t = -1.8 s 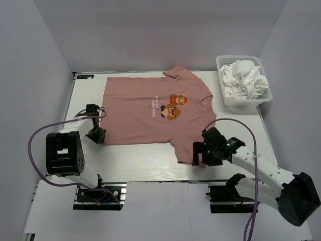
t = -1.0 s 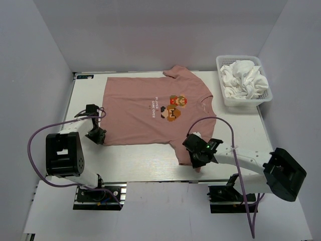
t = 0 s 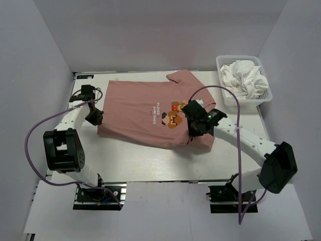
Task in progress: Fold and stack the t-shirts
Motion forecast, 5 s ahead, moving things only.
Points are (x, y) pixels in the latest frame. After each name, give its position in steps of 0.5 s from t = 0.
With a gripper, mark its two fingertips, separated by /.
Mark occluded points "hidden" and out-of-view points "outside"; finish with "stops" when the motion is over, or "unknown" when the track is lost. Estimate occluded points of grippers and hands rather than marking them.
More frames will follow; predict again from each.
pink printed t-shirt: (160, 111) (159, 105) (159, 103) (159, 103) (159, 103) (159, 104) (159, 107) (159, 108) (158, 113) (159, 127) (160, 128)
robot's left gripper: (99, 124)/(99, 124) (102, 111)/(102, 111) (98, 109)/(108, 98) (99, 115)/(110, 104) (105, 116)/(116, 107) (105, 117)/(116, 107) (104, 117)/(115, 108) (103, 120)/(115, 110) (102, 124)/(114, 114) (99, 142)/(111, 131) (91, 123)/(105, 112)
robot's right gripper: (193, 133)/(193, 133) (198, 109)/(198, 109) (184, 93)/(197, 93) (192, 111)/(206, 111) (199, 118)/(212, 118) (207, 123)/(207, 123) (209, 136)/(218, 137) (194, 122)/(207, 124) (194, 132)/(206, 137) (200, 150)/(213, 156) (185, 138)/(199, 141)

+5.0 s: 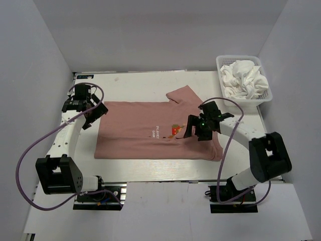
pink printed t-shirt: (160, 128) (160, 128) (160, 128) (160, 128) (160, 128) (160, 128) (160, 128) (160, 128) (160, 128) (160, 127) (159, 134)
robot's left gripper: (90, 125)/(104, 113) (88, 127)/(102, 116) (88, 124)/(102, 113) (94, 124)/(108, 113) (95, 124)/(109, 114) (96, 109)/(109, 99) (98, 105)/(110, 98) (100, 106)/(109, 101) (106, 103)/(106, 103) (106, 110)/(106, 110) (95, 108)/(95, 108)
robot's right gripper: (184, 137)/(198, 139) (171, 126)/(182, 128) (166, 107)/(179, 111) (178, 132)/(192, 133) (182, 118)/(197, 120) (181, 93)/(195, 94) (181, 88)/(193, 87) (179, 86)/(192, 86) (187, 88)/(187, 88) (189, 86)/(189, 86) (199, 106)/(199, 106)

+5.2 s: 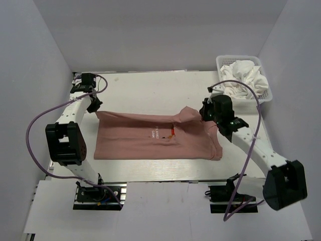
pink printed t-shirt: (159, 136) (158, 138) (158, 139) (158, 139) (152, 142) stops
robot's left gripper: (94, 111)/(94, 111) (93, 129)/(96, 126) (87, 128)/(98, 116) (95, 131)/(108, 120) (94, 128)/(107, 116) (96, 129)/(108, 118) (95, 130)/(108, 119) (96, 130)/(109, 119) (97, 130)/(110, 119) stops
robot's right gripper: (201, 110)/(201, 110) (200, 132)/(200, 132) (192, 144)/(205, 144) (181, 139)/(194, 138) (174, 153)/(184, 148) (169, 158)/(178, 149) (166, 164)/(174, 153) (163, 149)/(174, 140) (171, 165)/(182, 158) (174, 166)/(184, 159) (162, 149)/(174, 142)

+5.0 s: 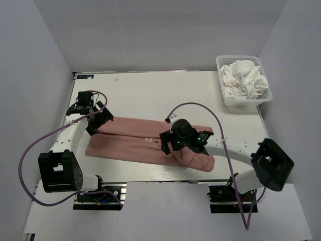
pink printed t-shirt: (150, 143) (149, 143) (146, 145) (147, 142) (148, 136) (147, 133) (149, 133) (151, 133) (161, 131) (170, 127) (170, 126)
robot's left gripper: (99, 131)/(112, 120) (99, 131)/(112, 120) (102, 130)/(115, 120) (111, 139)/(124, 130) (121, 149)/(135, 142) (136, 159)/(152, 153) (126, 150)/(143, 150) (128, 156)/(144, 158) (156, 155)/(172, 155) (164, 149)/(180, 148) (131, 161)/(148, 157)
robot's right gripper: (162, 149)/(174, 142) (155, 156)/(165, 148) (160, 143)/(172, 136) (181, 158)/(196, 156) (182, 124)/(196, 123) (178, 101)/(190, 97) (174, 96)/(187, 94) (168, 111)/(181, 111) (173, 98)/(185, 99) (176, 101)/(189, 100) (175, 139)/(188, 134)

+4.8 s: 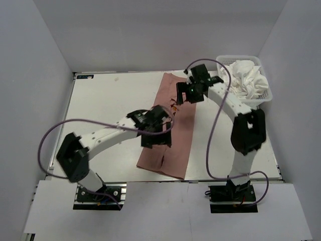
pink printed t-shirt: (170, 127) (171, 126) (171, 126) (171, 129) (173, 124) (173, 117) (173, 112) (173, 110) stops
robot's left gripper: (152, 147)/(170, 146) (128, 164)/(144, 159) (137, 167)/(144, 164) (142, 172)/(142, 172) (148, 159)/(148, 159) (155, 123)/(155, 123) (156, 109)/(156, 109) (157, 107)/(157, 107) (149, 97)/(162, 90) (135, 134)/(150, 129) (142, 133)/(150, 130)
robot's right gripper: (177, 105)/(190, 103) (173, 169)/(184, 158) (174, 181)/(183, 169) (183, 179)/(183, 179) (183, 175)/(183, 175) (184, 143)/(184, 143) (188, 124)/(188, 124) (190, 117)/(190, 117) (181, 102)/(195, 101) (188, 136)/(202, 136) (185, 141)/(193, 143)

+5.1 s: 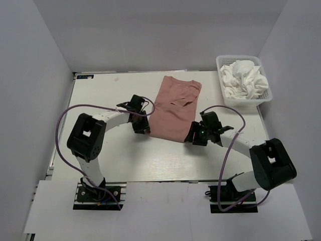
pink printed t-shirt: (175, 109) (174, 113) (169, 125) (165, 124) (165, 120) (166, 116) (167, 116) (167, 117) (166, 116) (162, 118) (162, 118)
robot's left gripper: (145, 133)/(150, 131) (150, 135)/(150, 135) (145, 146)/(145, 146) (144, 117)/(144, 117) (143, 102)/(143, 102) (147, 95)/(147, 95) (141, 98)/(154, 93) (145, 105)/(158, 100) (146, 120)/(159, 116) (141, 124)/(155, 120) (133, 112)/(148, 110)
robot's right gripper: (185, 140)/(193, 143) (189, 141)/(189, 141) (193, 151)/(193, 151) (188, 126)/(188, 126) (191, 112)/(191, 112) (192, 103)/(192, 103) (187, 106)/(194, 109) (183, 98)/(192, 103) (174, 120)/(183, 125) (173, 111)/(183, 113) (179, 121)/(190, 121)

